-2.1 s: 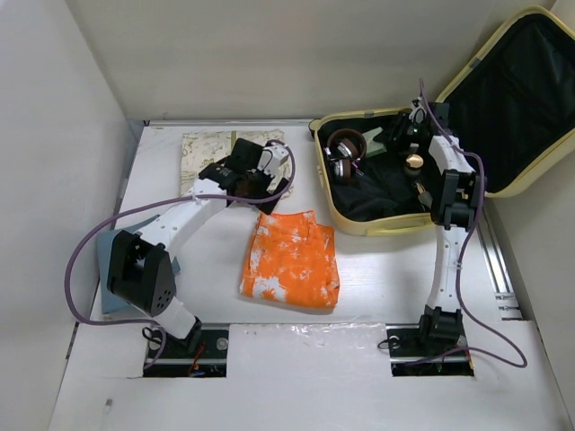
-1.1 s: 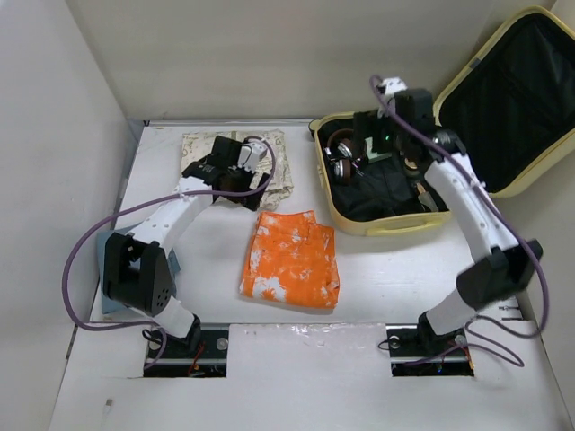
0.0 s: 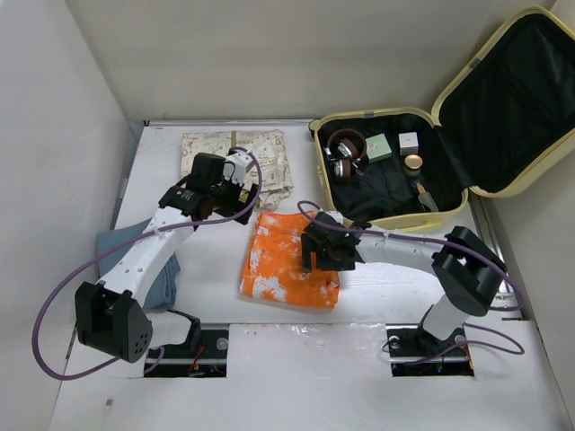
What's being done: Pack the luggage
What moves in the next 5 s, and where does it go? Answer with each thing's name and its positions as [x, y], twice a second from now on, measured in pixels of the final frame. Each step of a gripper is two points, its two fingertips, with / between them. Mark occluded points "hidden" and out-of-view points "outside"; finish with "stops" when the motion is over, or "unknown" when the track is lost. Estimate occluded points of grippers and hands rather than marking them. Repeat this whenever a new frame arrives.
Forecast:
orange and white folded garment: [290, 260] [269, 256] [264, 236] [342, 162] [383, 165] [404, 172] stops
cream garment with green print: [236, 167] [236, 167] [236, 167] [241, 163] [241, 163] [241, 163] [241, 163] [241, 163] [245, 165] [249, 175] [243, 225]
robot's left gripper: [222, 198]/[251, 212] [220, 195]/[250, 210] [215, 195]/[245, 209] [206, 193]/[238, 207] [206, 196]/[236, 210] [206, 193]/[236, 207] [176, 174]/[207, 174] [178, 188]/[204, 180] [203, 174]/[221, 169] [212, 189]/[213, 190] [194, 230]/[195, 232]
robot's right gripper: [306, 270]/[335, 269] [293, 265]/[295, 265] [275, 227]/[278, 226] [358, 152]/[361, 151] [416, 172]/[419, 172] [426, 173]/[433, 173] [400, 138]/[431, 132] [369, 150]/[399, 139] [371, 152]/[401, 142] [349, 172]/[377, 156] [301, 217]/[317, 191]

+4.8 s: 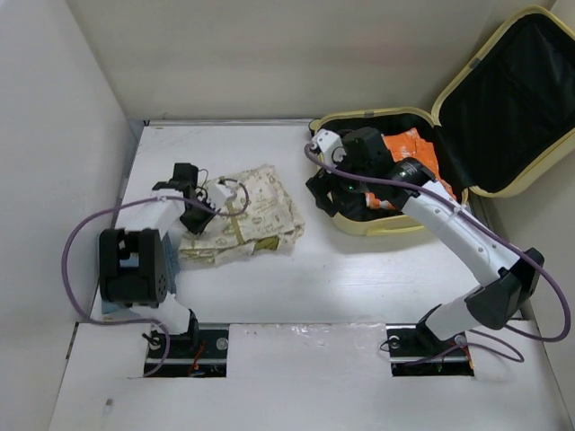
cream garment with green print: [241, 216] [247, 240] [247, 246] [241, 249] [230, 258] [257, 226] [341, 169] [380, 167] [392, 166] stops
robot's left gripper: [201, 229]/[202, 230] [210, 214]/[211, 216] [191, 167]/[216, 188] [180, 222]/[206, 236] [195, 230]/[206, 236] [171, 205]/[198, 212] [165, 206]/[192, 212] [164, 207]/[192, 213] [160, 207]/[188, 213] [102, 236]/[136, 229] [101, 276]/[130, 264]
robot's right gripper: [318, 203]/[339, 179] [282, 221]/[298, 199] [271, 212]/[290, 201] [254, 223]/[272, 212] [254, 231]/[254, 231] [269, 193]/[269, 193] [368, 141]/[368, 141] [423, 153]/[423, 153] [422, 149]/[435, 148] [399, 135]/[430, 127] [338, 152]/[367, 136]

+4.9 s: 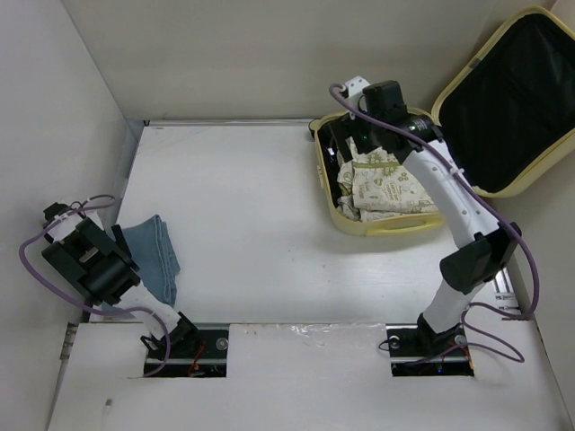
blue folded cloth: [137, 267] [188, 242] [232, 240] [233, 241] [233, 244] [303, 158] [348, 147] [387, 157] [396, 159] stops
robot's left gripper: [99, 277]/[130, 264] [182, 231]/[185, 232] [215, 209]/[237, 223] [156, 229]/[186, 232] [163, 247]/[192, 249] [149, 235]/[179, 235] [148, 232]/[178, 232] [166, 217]/[195, 224] [194, 201]/[221, 212] [202, 204]/[228, 216] [254, 186]/[278, 205]
robot's right gripper: [341, 150]/[370, 134] [313, 191]/[337, 171] [269, 218]/[289, 206] [245, 218]/[262, 206] [248, 221]/[248, 221] [297, 146]/[297, 146] [430, 146]/[430, 146] [417, 148]/[440, 143] [391, 124]/[414, 115] [346, 168]/[349, 167] [497, 109]/[540, 118]

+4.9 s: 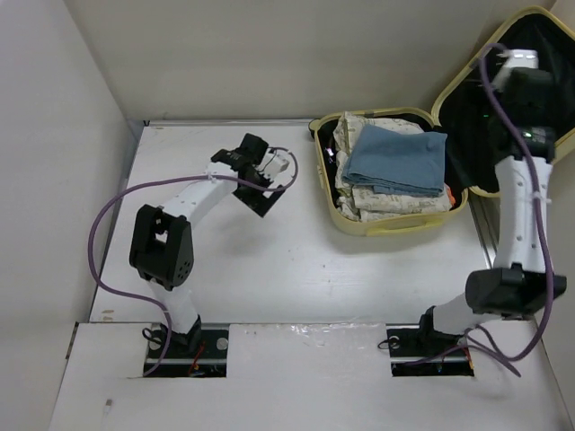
yellow hard-shell suitcase: [449, 136] [449, 136] [449, 136] [447, 136] [410, 142] [386, 156] [385, 159] [385, 159] [384, 159] [371, 158] [368, 158]
robot's left gripper: [239, 196]/[263, 215] [307, 174]/[331, 189] [314, 189]/[339, 200] [321, 194]/[333, 198] [312, 191]/[329, 199] [251, 156]/[277, 170] [275, 161]/[299, 184] [270, 167]/[292, 180] [288, 146]/[312, 157] [282, 199]/[302, 209] [308, 218]/[315, 248]
robot's right gripper: [456, 113]/[494, 116] [572, 124]/outside [559, 127]/outside [560, 136]/[562, 137] [465, 147]/[474, 148] [357, 187]/[389, 167] [439, 156]/[471, 158] [461, 146]/[482, 152] [445, 130]/[464, 137] [414, 108]/[428, 111] [270, 141]/[278, 131]

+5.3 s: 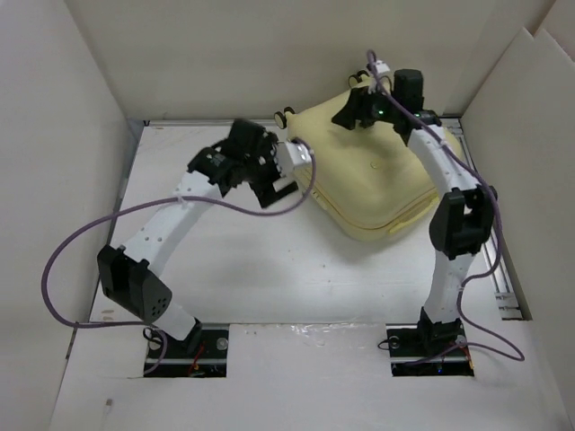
yellow hard-shell suitcase: [371, 158] [372, 157] [372, 157] [372, 157] [372, 157] [371, 157] [364, 154] [327, 163] [323, 167] [328, 170] [329, 185]
robot's left gripper: [269, 166]/[282, 198] [257, 102]/[277, 124] [246, 93]/[274, 100] [248, 125]/[275, 131] [235, 113]/[264, 120] [219, 119]/[249, 124] [206, 119]/[236, 123] [184, 124]/[215, 135] [199, 142]/[227, 155] [236, 173]/[256, 194] [276, 221]/[288, 250]
robot's right gripper: [330, 122]/[344, 117] [440, 151]/[467, 161] [465, 199]/[489, 216] [441, 222]/[455, 233] [423, 215]/[434, 225] [410, 214]/[421, 224] [409, 208]/[412, 210] [389, 204]/[394, 204] [400, 191]/[404, 191] [387, 169]/[390, 168] [374, 151]/[392, 146]

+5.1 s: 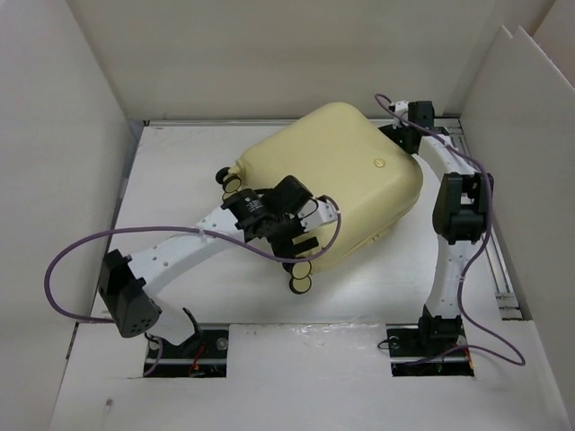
yellow hard-shell suitcase: [329, 189] [338, 190] [343, 193] [343, 192] [341, 190] [314, 170] [280, 156] [258, 157] [257, 157] [255, 156] [252, 156]
robot's left gripper: [278, 217]/[289, 250] [227, 166]/[251, 194] [227, 129]/[245, 158] [242, 141]/[254, 166] [244, 147]/[251, 160] [249, 209]/[254, 228] [327, 227]/[324, 268] [328, 177]/[330, 214] [337, 183]/[338, 205] [337, 184]/[341, 206] [341, 182]/[348, 203]
robot's right gripper: [380, 155]/[399, 150] [452, 125]/[480, 131] [441, 167]/[469, 173] [453, 211]/[478, 225] [421, 239]/[435, 249] [388, 155]/[402, 159] [337, 126]/[355, 123] [392, 154]/[411, 153] [391, 192]/[408, 191] [350, 224]/[356, 220] [304, 239]/[319, 225]

